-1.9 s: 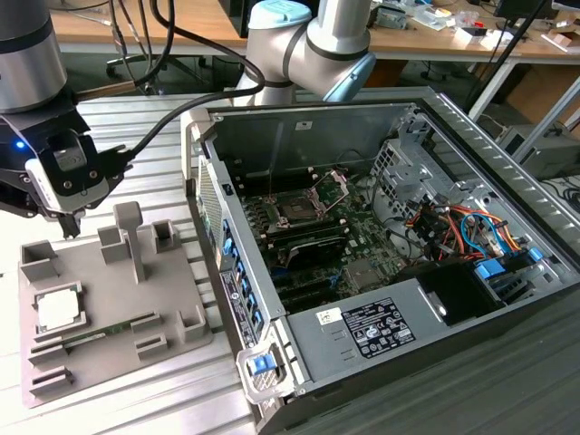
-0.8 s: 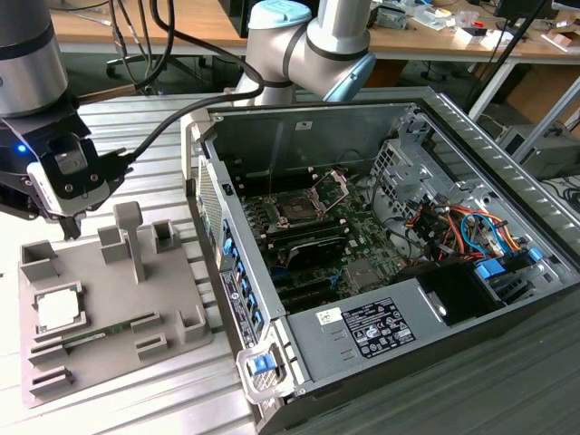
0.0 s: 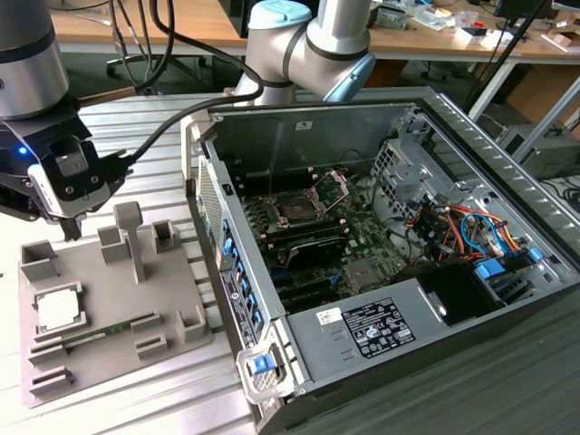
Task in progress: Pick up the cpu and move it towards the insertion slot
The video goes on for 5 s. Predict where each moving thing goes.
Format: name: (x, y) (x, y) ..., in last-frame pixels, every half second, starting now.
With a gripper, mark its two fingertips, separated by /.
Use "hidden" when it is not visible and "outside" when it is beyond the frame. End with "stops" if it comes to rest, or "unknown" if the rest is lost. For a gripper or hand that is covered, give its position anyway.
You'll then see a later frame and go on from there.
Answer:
gripper: (75, 235)/(75, 235) (75, 236)/(75, 236) (76, 236)/(75, 236) (76, 237)/(75, 237) (76, 238)/(76, 238) (76, 239)/(75, 239) (74, 241)/(74, 242) (74, 244)/(73, 244) stops

